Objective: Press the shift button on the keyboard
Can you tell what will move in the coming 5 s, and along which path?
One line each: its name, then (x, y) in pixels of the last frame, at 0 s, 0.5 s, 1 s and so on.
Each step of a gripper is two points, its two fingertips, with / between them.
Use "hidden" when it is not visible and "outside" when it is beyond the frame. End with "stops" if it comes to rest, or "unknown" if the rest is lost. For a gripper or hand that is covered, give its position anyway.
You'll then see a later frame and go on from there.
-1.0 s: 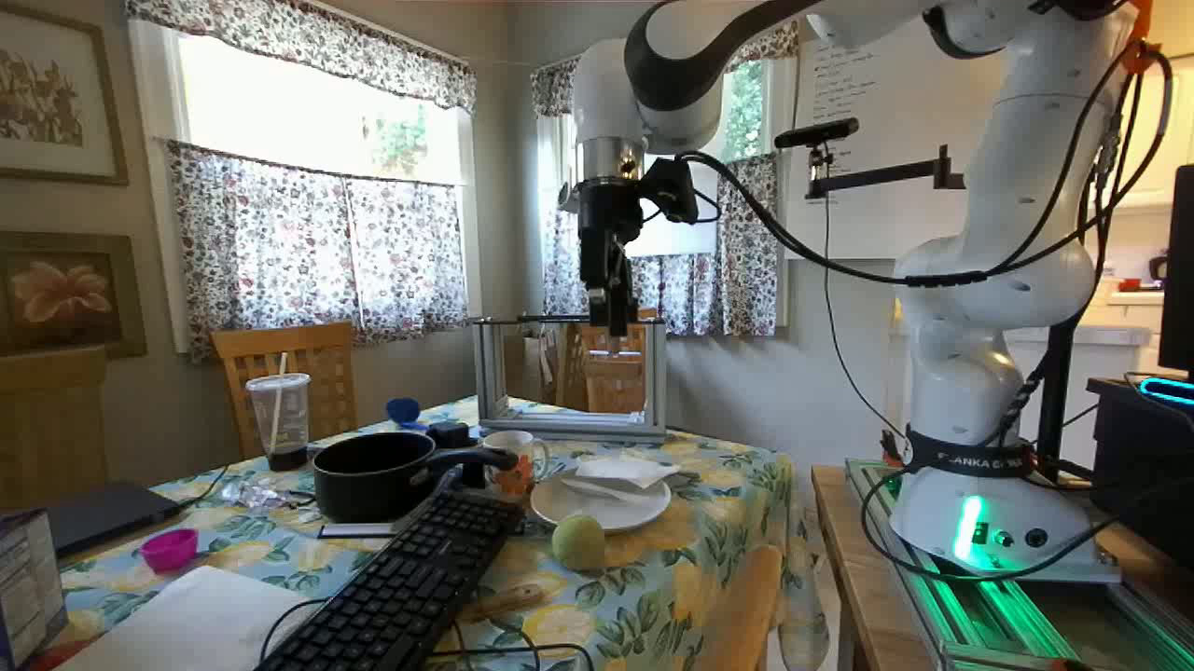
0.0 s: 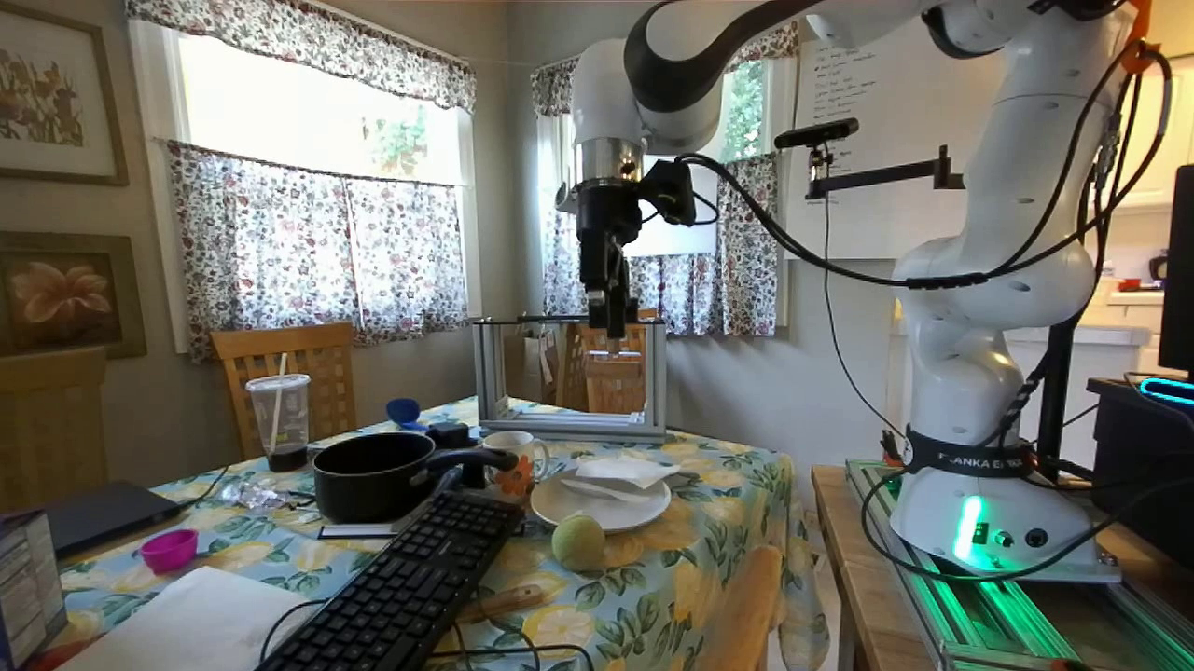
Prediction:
gripper: (615, 337)/(598, 329) (561, 379)/(547, 380) (476, 432)/(466, 439) (416, 494)/(416, 494) (403, 510)/(402, 510) (400, 541)/(399, 541) (401, 556)/(401, 556) (412, 564)/(412, 564) (414, 562)/(414, 562) (419, 566)/(419, 566) (424, 570)/(424, 571)

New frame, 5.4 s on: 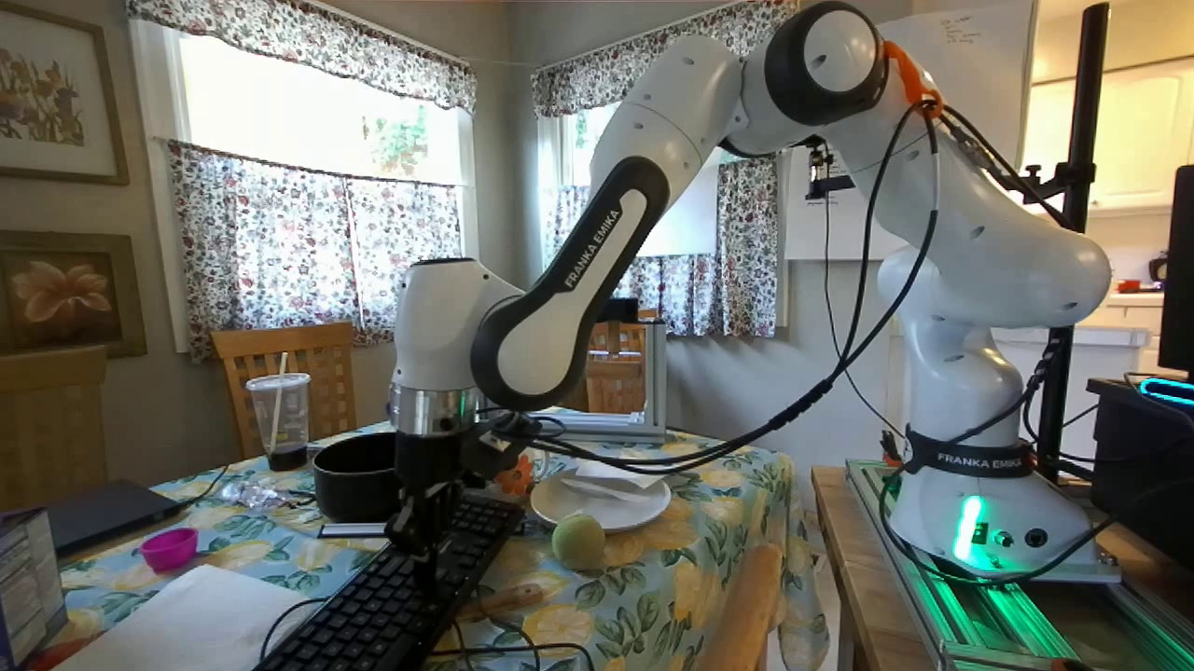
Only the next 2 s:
gripper: (424, 573)/(423, 573) (425, 586)/(424, 587) (420, 579)/(419, 580) (401, 554)/(400, 554) (429, 489)/(405, 507)

